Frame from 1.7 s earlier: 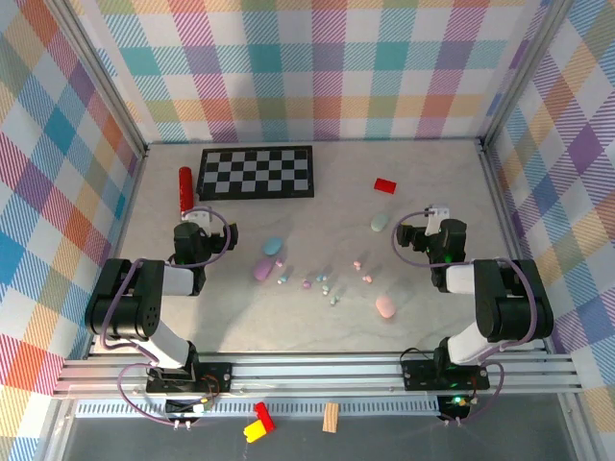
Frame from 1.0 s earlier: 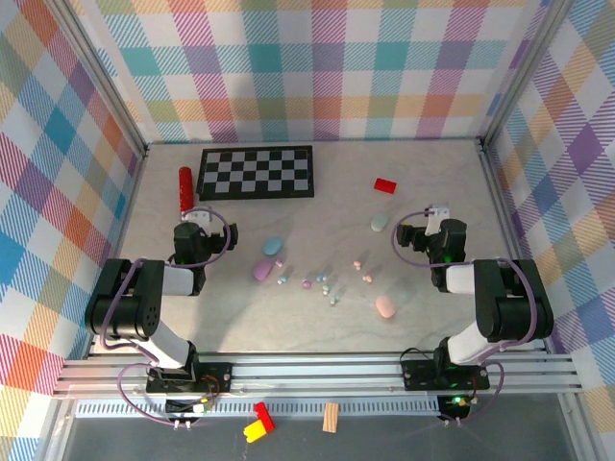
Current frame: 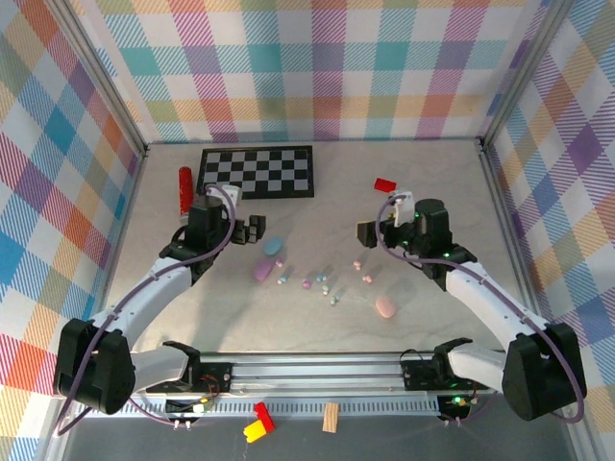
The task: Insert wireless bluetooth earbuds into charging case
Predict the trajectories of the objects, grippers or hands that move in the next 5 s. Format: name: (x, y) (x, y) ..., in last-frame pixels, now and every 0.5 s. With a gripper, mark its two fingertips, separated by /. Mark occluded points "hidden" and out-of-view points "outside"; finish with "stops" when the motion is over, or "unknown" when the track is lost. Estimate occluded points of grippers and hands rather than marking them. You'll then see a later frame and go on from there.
purple charging case: (264, 268) hidden hidden hidden hidden (302, 254) (312, 257) (317, 251) (329, 220) (331, 217) (332, 215)
robot's left gripper: (227, 209)/(260, 218) (243, 257)/(271, 269) (252, 265)/(270, 272) (258, 268)/(269, 273) (267, 259)/(276, 265) (302, 254)/(308, 263) (313, 255)/(318, 265) (307, 242)/(323, 271) (311, 225)/(330, 253) (328, 206)/(343, 236) (336, 210)/(345, 232)
robot's right gripper: (363, 221)/(393, 212) (337, 242)/(363, 233) (338, 241)/(365, 233) (340, 240)/(367, 233) (334, 237)/(359, 238) (318, 243)/(330, 250) (316, 250)/(322, 254) (321, 244)/(324, 246) (334, 211)/(334, 216) (340, 204)/(339, 209) (341, 205)/(339, 211)

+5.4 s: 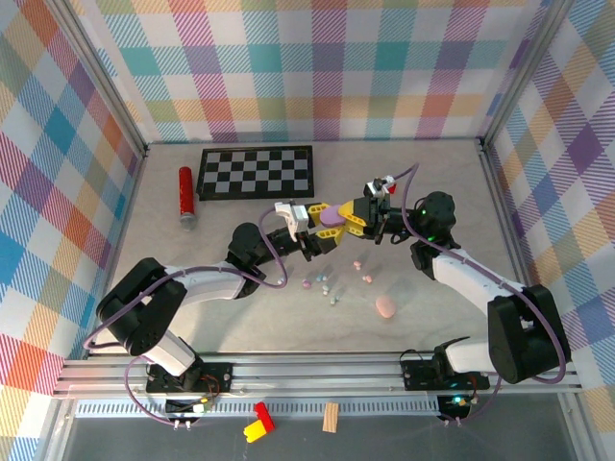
purple charging case: (332, 215) (332, 217) (333, 217) (335, 222) (327, 233) (328, 240) (326, 237) (320, 235) (306, 229) (273, 204) (259, 196)
robot's left gripper: (338, 211)/(345, 229) (339, 213)/(345, 229) (340, 215)/(345, 228) (339, 219)/(343, 231) (332, 232)/(335, 244) (333, 240)/(335, 252) (331, 239)/(333, 251) (330, 241)/(331, 253) (310, 232)/(314, 243) (275, 206)/(280, 215) (265, 199)/(272, 208)
robot's right gripper: (341, 206)/(339, 211) (342, 207)/(340, 212) (342, 208)/(340, 213) (348, 203)/(347, 218) (346, 221)/(364, 203) (330, 245)/(345, 213) (331, 231)/(350, 200) (333, 222)/(355, 193) (349, 217)/(371, 209) (318, 259)/(335, 264) (298, 284)/(312, 290)

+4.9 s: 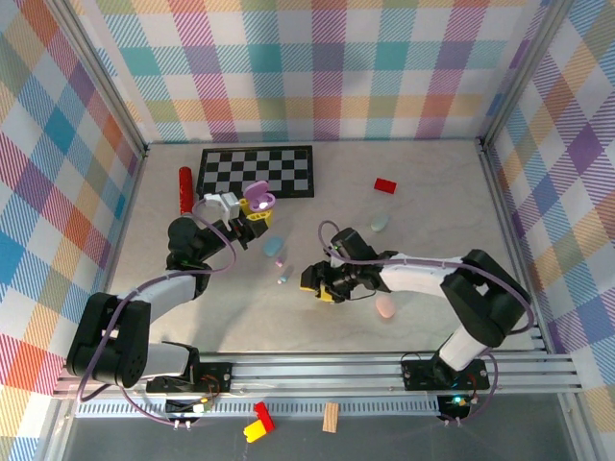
purple charging case: (259, 196) (259, 196) (259, 196) (259, 196) (259, 196) (262, 197) (278, 204) (296, 209) (303, 210) stops
robot's left gripper: (265, 199)/(272, 209) (265, 199)/(272, 208) (265, 199)/(271, 208) (265, 199)/(272, 208) (265, 199)/(272, 208) (265, 199)/(272, 209) (282, 207)/(288, 217) (299, 211)/(306, 221) (308, 210)/(314, 221) stops
robot's right gripper: (301, 283)/(316, 290) (293, 279)/(307, 286) (293, 273)/(307, 279) (294, 269)/(305, 274) (296, 270)/(302, 273) (300, 268)/(305, 270) (322, 239)/(327, 240) (317, 208)/(324, 207) (303, 208)/(309, 207) stops

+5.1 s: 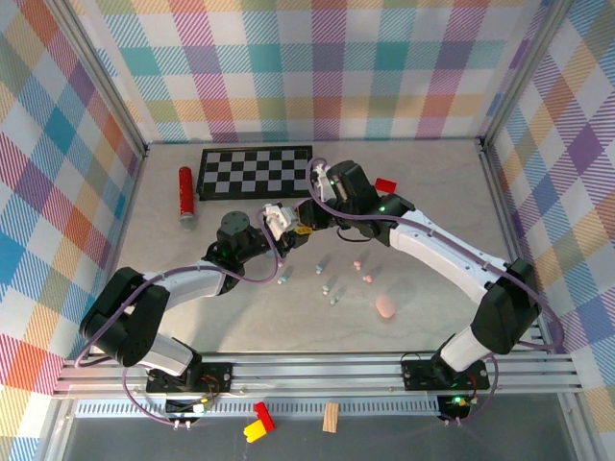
purple charging case: (305, 212) (306, 210) (297, 204) (267, 188) (243, 178) (241, 178) (240, 179) (241, 181) (241, 184) (241, 187) (233, 184)
purple earbud: hidden hidden hidden (274, 191) (251, 181) (248, 181) (248, 182) (248, 185) (249, 187) (250, 190) (241, 187)
robot's left gripper: (309, 214)/(315, 225) (309, 211)/(315, 222) (303, 205)/(310, 215) (268, 189)/(277, 197) (246, 180)/(256, 187) (245, 181)/(254, 188) (245, 183)/(254, 189) (245, 184)/(254, 191) (246, 189)/(255, 196) stops
robot's right gripper: (303, 207)/(309, 206) (306, 206)/(313, 205) (308, 214)/(318, 211) (308, 235)/(323, 234) (282, 257)/(293, 257) (274, 257)/(284, 257) (273, 254)/(281, 254) (281, 253)/(286, 252) (327, 236)/(333, 235) (330, 236)/(337, 234) (326, 236)/(339, 231)

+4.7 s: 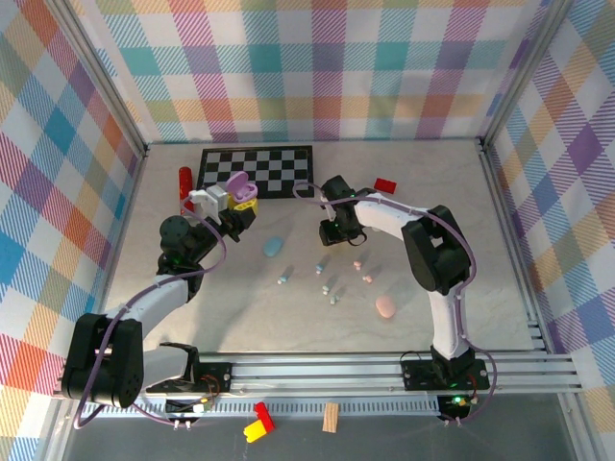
purple charging case: (241, 187) (229, 183) (214, 181) (215, 181) (215, 181) (246, 196) (292, 205) (299, 209) (306, 213) (313, 217) (314, 217)
purple earbud: (250, 190) (236, 185) (222, 183) (223, 184) (224, 184) (254, 200) (299, 209) (305, 215) (312, 220) (318, 226) (319, 224)
robot's left gripper: (246, 191)/(255, 198) (230, 186)/(240, 191) (218, 185)/(229, 189) (219, 186)/(229, 189) (221, 186)/(231, 190) (253, 201)/(261, 208) (296, 209)/(301, 219) (318, 222)/(321, 233) stops
robot's right gripper: (329, 237)/(341, 233) (325, 236)/(337, 230) (327, 235)/(336, 229) (329, 237)/(336, 231) (333, 237)/(337, 234) (338, 227)/(344, 224) (333, 216)/(339, 214) (322, 215)/(327, 213) (322, 215)/(327, 214) (321, 214)/(329, 211) (318, 201)/(332, 195)

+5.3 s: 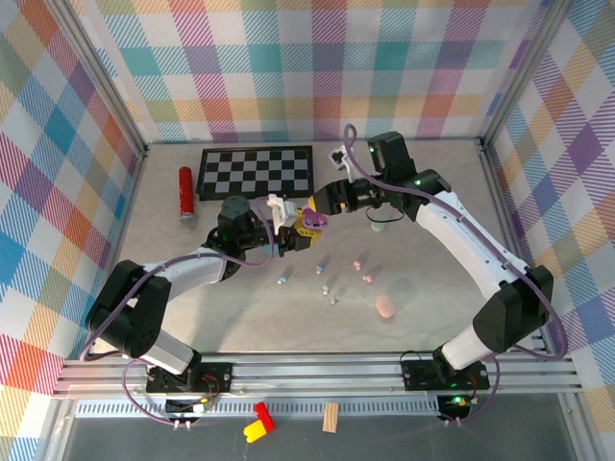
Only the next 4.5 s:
purple charging case: (314, 218) (313, 213) (311, 203) (310, 202) (313, 203) (324, 213) (331, 223) (336, 222) stops
robot's left gripper: (319, 220)/(322, 232) (319, 212)/(321, 224) (316, 202)/(320, 214) (315, 201)/(320, 213) (315, 196)/(321, 213) (285, 199)/(307, 227) (253, 220)/(282, 239) (252, 226)/(279, 243) (258, 235)/(279, 250) (267, 244)/(278, 253)
robot's right gripper: (311, 200)/(323, 195) (323, 202)/(338, 199) (320, 193)/(326, 200) (315, 191)/(317, 197) (314, 192)/(316, 196) (329, 201)/(332, 205) (333, 215)/(338, 218) (339, 215)/(352, 220) (353, 210)/(371, 214) (358, 215)/(377, 219)

